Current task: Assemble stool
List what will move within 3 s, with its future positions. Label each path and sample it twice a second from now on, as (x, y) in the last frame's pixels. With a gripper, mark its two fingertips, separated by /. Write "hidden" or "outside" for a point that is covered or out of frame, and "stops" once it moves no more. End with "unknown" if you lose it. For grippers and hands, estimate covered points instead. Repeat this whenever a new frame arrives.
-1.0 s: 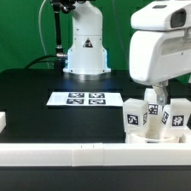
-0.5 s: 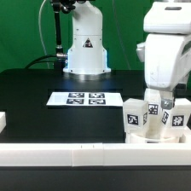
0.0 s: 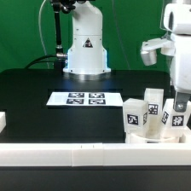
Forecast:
gripper: (180, 109)/(174, 97) (178, 113)/(167, 100) (173, 110)/(168, 103) (166, 109)/(172, 104) (163, 109)/(175, 105) (152, 108)/(171, 107) (143, 107)/(173, 108)

